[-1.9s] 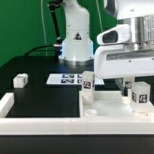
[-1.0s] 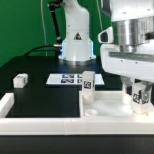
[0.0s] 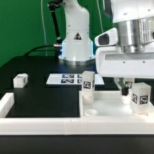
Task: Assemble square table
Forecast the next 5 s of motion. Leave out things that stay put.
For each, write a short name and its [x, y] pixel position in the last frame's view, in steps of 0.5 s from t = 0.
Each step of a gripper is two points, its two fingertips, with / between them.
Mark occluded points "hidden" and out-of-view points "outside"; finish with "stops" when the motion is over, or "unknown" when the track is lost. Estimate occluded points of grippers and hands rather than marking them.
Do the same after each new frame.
gripper: [127, 95]/outside [128, 98]/outside [134, 98]/[148, 97] [134, 95]/[144, 98] [136, 95]/[141, 99] [132, 96]/outside [125, 96]/outside [133, 96]/[146, 97] [134, 96]/[142, 99] [135, 94]/[140, 100] [132, 94]/outside

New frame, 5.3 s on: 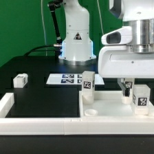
white square tabletop: [115, 107] [115, 107] [115, 107] [115, 107] [115, 106] [113, 105] [113, 106] stops
white tagged table leg: [141, 102] [142, 102] [141, 102] [141, 102] [140, 102] [137, 102] stops
white tagged table leg: [88, 85] [88, 85] [88, 85] [88, 85] [89, 84] [88, 81] [87, 84] stops
gripper: [130, 96]/outside [132, 97]/outside [135, 96]/[147, 98] [138, 95]/[142, 99] [140, 95]/[140, 100] [138, 95]/[137, 99] [137, 84]/[137, 92] [131, 77]/[132, 85] [106, 74]/[110, 79] [102, 73]/[108, 78] [102, 73]/[108, 78]

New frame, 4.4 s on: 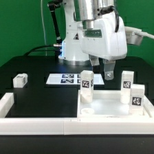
gripper: [102, 73]/[108, 78] [102, 73]/[108, 78] [81, 73]/[93, 77] [45, 75]/[62, 77] [34, 77]/[56, 77] outside/[22, 75] [1, 80]/[24, 80] [1, 79]/[20, 80] [5, 78]/[24, 78] [9, 79]/[27, 79] [13, 80]/[24, 80]

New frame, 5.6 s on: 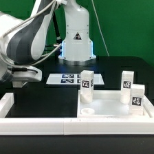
white square tabletop: [113, 107] [113, 107] [113, 107] [113, 107] [113, 107] [113, 107] [113, 107] [112, 107] [108, 107] [105, 107] [101, 107]
white tagged table leg: [137, 101] [137, 101] [137, 101] [137, 101] [137, 101] [137, 101] [137, 101] [136, 101] [133, 101] [129, 101] [126, 101]
white tagged table leg: [20, 80] [28, 60] [26, 57] [56, 53] [61, 58] [68, 68] [80, 81] [85, 91] [84, 94] [81, 96] [79, 97]
white tagged table leg: [87, 85] [87, 85] [87, 85] [87, 85] [87, 85] [87, 85] [87, 85] [86, 85] [84, 85] [80, 85] [77, 85]
white tagged table leg: [127, 85] [127, 85] [127, 85] [127, 85] [127, 85] [127, 85] [127, 85] [126, 85] [124, 85] [120, 85] [117, 85]
gripper: [15, 80]/[22, 80] [23, 59]/[33, 59] [14, 57]/[24, 57] [51, 47]/[62, 49] [55, 51]/[67, 52] [70, 64]/[82, 65] [76, 72]/[88, 73] [86, 84]/[98, 86] [81, 85]/[93, 87] [72, 87]/[85, 88] [66, 86]/[92, 89]

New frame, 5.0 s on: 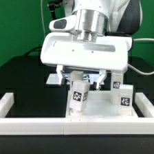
white square tabletop: [101, 107] [101, 107] [101, 107] [102, 107] [103, 107] [103, 107] [106, 107] [110, 107] stops
white tagged table leg: [126, 101] [126, 101] [126, 101] [126, 101] [127, 101] [128, 101] [131, 101] [135, 102] stops
white tagged table leg: [79, 97] [79, 97] [79, 97] [79, 97] [79, 97] [79, 97] [82, 98] [86, 98] [87, 99] stops
white tagged table leg: [77, 85] [77, 85] [77, 85] [77, 85] [77, 85] [77, 85] [80, 85] [84, 85] stops
white tagged table leg: [117, 85] [117, 85] [117, 85] [117, 85] [117, 85] [117, 85] [120, 85] [124, 85] stops
gripper: [66, 86]/[92, 89] [65, 86]/[93, 89] [64, 78]/[93, 77] [71, 86]/[100, 85] [65, 90]/[92, 90] [73, 90]/[84, 91] [74, 91]/[81, 94] [80, 90]/[82, 95] [78, 89]/[98, 95] [73, 92]/[101, 94] [82, 93]/[93, 94]

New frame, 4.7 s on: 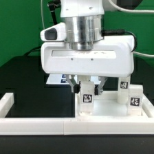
white square tabletop: [110, 107] [111, 107] [115, 107] stops
white tagged table leg: [135, 102] [136, 101] [141, 101] stops
white tagged table leg: [87, 99] [87, 99] [91, 99] stops
white tagged table leg: [84, 85] [84, 85] [88, 85] stops
white tagged table leg: [124, 85] [124, 85] [128, 85] stops
gripper: [76, 92]/[98, 94] [81, 93]/[90, 96] [88, 93]/[88, 97] [89, 92]/[106, 98] [78, 94]/[107, 94] [84, 94]/[99, 95] [86, 93]/[93, 97] [88, 93]/[90, 97] [81, 93]/[102, 98] [77, 95]/[106, 95] [81, 96]/[101, 96]

